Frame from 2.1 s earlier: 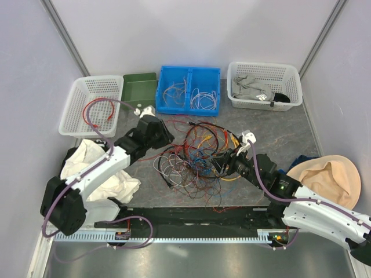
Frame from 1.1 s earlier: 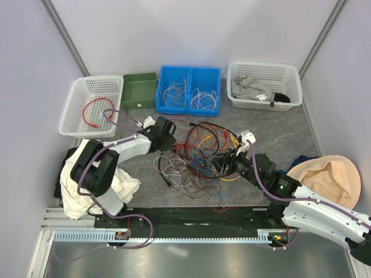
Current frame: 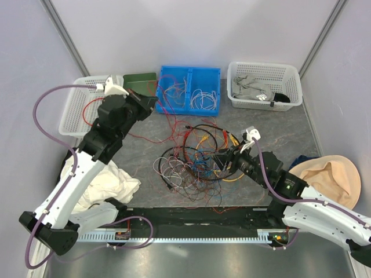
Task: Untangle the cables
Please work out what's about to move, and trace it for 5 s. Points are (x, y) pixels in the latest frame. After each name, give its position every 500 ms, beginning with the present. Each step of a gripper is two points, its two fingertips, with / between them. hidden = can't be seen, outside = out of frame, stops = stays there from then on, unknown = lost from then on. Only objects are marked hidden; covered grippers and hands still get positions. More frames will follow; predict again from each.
long red cable: (168, 120) (173, 109) (173, 111) (174, 116) (209, 114) (202, 111) (195, 109) (184, 111) (174, 113) (122, 98) (145, 92)
robot's left gripper: (157, 98)/(157, 98) (167, 72)/(167, 72) (169, 77)/(169, 77) (164, 87)/(165, 86) (147, 118)/(163, 114) (164, 122)/(176, 130) (190, 128)/(200, 145) (197, 121)/(206, 130) (198, 112)/(198, 112) (151, 35)/(151, 35) (193, 58)/(193, 58)
robot's right gripper: (211, 155)/(219, 151) (192, 136)/(206, 127) (171, 122)/(187, 113) (184, 118)/(184, 118) (217, 86)/(217, 86) (206, 78)/(206, 78) (197, 79)/(197, 79) (197, 88)/(197, 88) (212, 98)/(225, 91) (207, 124)/(222, 116) (170, 138)/(181, 126)

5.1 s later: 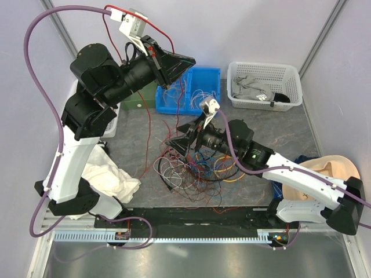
long red cable: (151, 92) (152, 93) (153, 94) (155, 98) (161, 119) (162, 123) (160, 123) (156, 122) (155, 121) (158, 120) (164, 122)
robot's left gripper: (195, 60)/(195, 60) (196, 61)/(196, 61) (197, 65)/(197, 65) (177, 77)/(177, 77) (185, 118)/(185, 118) (176, 123)/(176, 123) (174, 117)/(175, 118) (168, 111)/(169, 112) (175, 111)/(178, 115) (175, 107)/(183, 115) (175, 106)/(187, 119)
robot's right gripper: (167, 140)/(178, 128) (156, 173)/(165, 160) (146, 171)/(146, 171) (188, 129)/(188, 129) (200, 114)/(200, 114) (194, 96)/(194, 96) (203, 109)/(203, 109) (209, 121)/(209, 121) (200, 119)/(200, 119) stops

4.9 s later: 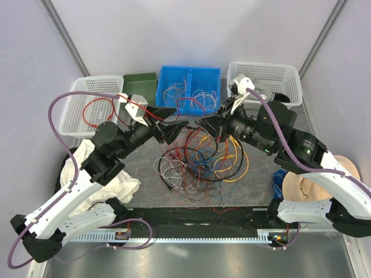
long red cable: (164, 122) (165, 122) (162, 122) (158, 122) (160, 112) (162, 102) (162, 94) (161, 90) (160, 90) (157, 94) (157, 99)
robot's left gripper: (177, 109)/(188, 120) (179, 103)/(192, 117) (190, 117)/(190, 117) (171, 119)/(171, 119) (193, 103)/(193, 103) (195, 93)/(195, 93) (196, 82)/(196, 82) (196, 79)/(196, 79) (194, 81)/(194, 81) (192, 85)/(192, 85) (179, 87)/(179, 87)
robot's right gripper: (197, 119)/(197, 119) (192, 122)/(192, 122) (183, 111)/(183, 111) (207, 115)/(207, 115) (188, 131)/(188, 131) (183, 138)/(187, 133) (190, 150)/(195, 140) (186, 157)/(191, 146) (176, 142)/(176, 142) (177, 136)/(177, 136) (190, 121)/(190, 121)

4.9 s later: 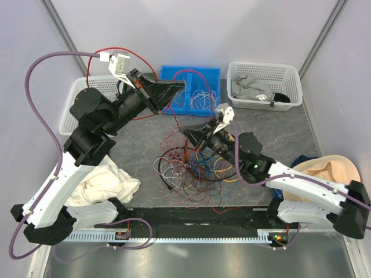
long red cable: (155, 96) (161, 100) (165, 90) (167, 92) (177, 108) (171, 124) (177, 122) (164, 92) (137, 82) (132, 98) (125, 101)
robot's left gripper: (184, 83)/(184, 83) (185, 84)/(185, 84) (197, 77)/(197, 77) (202, 83)/(202, 83) (183, 93)/(188, 93) (134, 106)/(149, 101) (108, 115)/(124, 104) (113, 134)/(127, 127) (117, 153)/(130, 148) (126, 146)/(139, 145) (130, 125)/(147, 131)
robot's right gripper: (181, 127)/(181, 127) (195, 138)/(203, 129) (190, 139)/(200, 127) (185, 139)/(185, 139) (195, 133)/(195, 133) (197, 124)/(197, 124) (192, 108)/(192, 108) (169, 66)/(169, 66) (143, 46)/(143, 46) (132, 71)/(132, 71) (121, 80)/(121, 80)

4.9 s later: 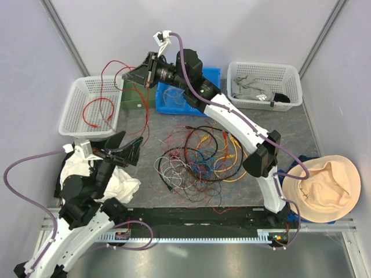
long red cable: (126, 100) (123, 104) (120, 105) (117, 102) (113, 101) (107, 99) (106, 93) (106, 85) (102, 102) (83, 112) (57, 118)
robot's left gripper: (126, 130)/(142, 135) (143, 112)/(163, 118) (143, 103)/(143, 103) (109, 81)/(109, 81) (87, 74)/(87, 74) (75, 71)/(75, 71) (89, 56)/(89, 56) (99, 46)/(99, 46) (73, 74)/(73, 74) (59, 82)/(59, 82) (44, 41)/(44, 41)
robot's right gripper: (124, 77)/(124, 77) (119, 89)/(119, 89) (121, 84)/(121, 84) (120, 75)/(120, 75) (119, 86)/(126, 86) (154, 94)/(162, 93) (168, 117)/(172, 117) (176, 125)/(180, 122) (174, 152)/(179, 148) (172, 156)/(176, 151) (172, 158)/(175, 151)

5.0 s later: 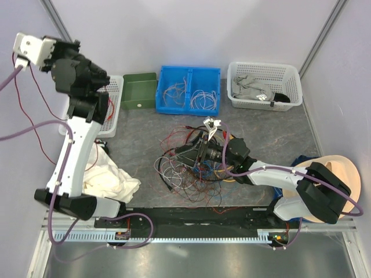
long red cable: (54, 119) (74, 72) (59, 65) (69, 69) (82, 86) (93, 105) (93, 97) (87, 91) (81, 100) (75, 101) (74, 106)
robot's left gripper: (46, 36)/(46, 36) outside outside (61, 6)/(61, 6) (83, 50)/(83, 50) (93, 84)/(93, 84) (91, 63)/(91, 63) (83, 55)/(83, 55) (73, 76)/(73, 76) (56, 72)/(56, 72) (54, 82)/(54, 82)
robot's right gripper: (173, 158)/(176, 151) (174, 159)/(177, 152) (178, 167)/(182, 161) (182, 170)/(184, 163) (184, 173)/(187, 166) (185, 175)/(188, 168) (184, 175)/(187, 168) (184, 175)/(186, 169) (184, 176)/(186, 169) (182, 177)/(184, 171) (182, 177)/(184, 171)

